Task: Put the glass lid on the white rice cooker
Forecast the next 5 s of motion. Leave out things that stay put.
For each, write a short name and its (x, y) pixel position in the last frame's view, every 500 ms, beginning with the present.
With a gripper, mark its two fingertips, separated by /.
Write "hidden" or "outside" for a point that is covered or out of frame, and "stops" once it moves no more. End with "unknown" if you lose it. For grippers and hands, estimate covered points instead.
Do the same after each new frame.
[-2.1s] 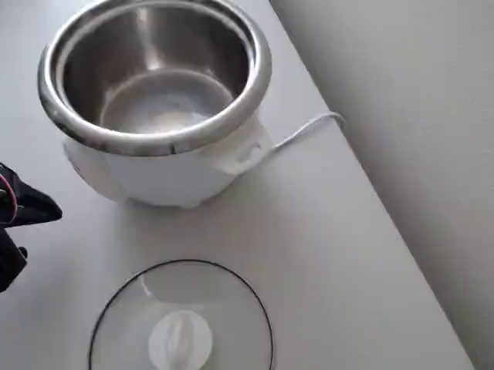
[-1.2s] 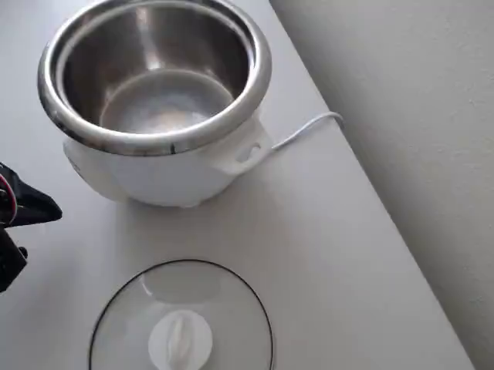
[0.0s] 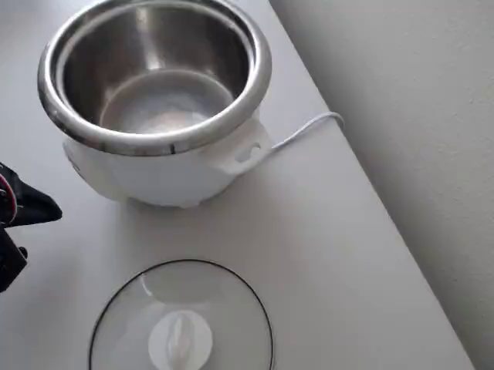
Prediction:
glass lid with white knob: (181, 347) (181, 347) (181, 347) (181, 347) (181, 347) (181, 347) (183, 349) (185, 352) (187, 355) (168, 320) (149, 285)
black robot gripper: (61, 212)/(60, 217) (68, 208)/(63, 217) (76, 204)/(65, 217) (94, 221)/(85, 254) (131, 251)/(118, 288) (180, 291)/(158, 318) (200, 318)/(177, 336) (202, 337)/(180, 344) (203, 355)/(184, 353) (185, 304)/(164, 304) (167, 253)/(144, 255)

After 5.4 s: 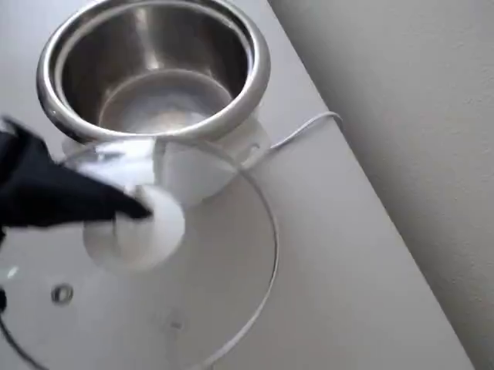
glass lid with white knob: (134, 257) (130, 182) (127, 106) (128, 47) (142, 55) (147, 52) (146, 41) (151, 45) (157, 56) (151, 57) (146, 58)
black robot gripper: (152, 213)/(128, 215) (146, 137)/(125, 140) (140, 61)/(121, 66) (139, 2)/(122, 8) (158, 10)/(143, 19) (165, 9)/(150, 16) (163, 3)/(148, 5) (167, 6)/(149, 13) (173, 14)/(150, 27) (166, 9)/(145, 21) (160, 4)/(141, 16)

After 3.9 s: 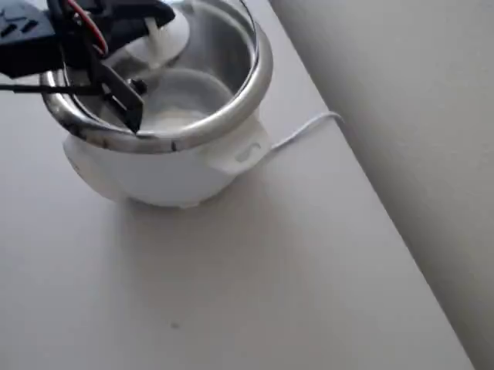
glass lid with white knob: (158, 56) (153, 57) (147, 58) (141, 59) (147, 60) (153, 62) stops
black robot gripper: (174, 15)/(151, 29) (168, 10)/(146, 23) (161, 5)/(142, 17) (154, 1)/(137, 11) (131, 14)/(116, 30) (107, 28)/(95, 50) (83, 42)/(75, 69) outside outside outside (37, 247)/(36, 253)

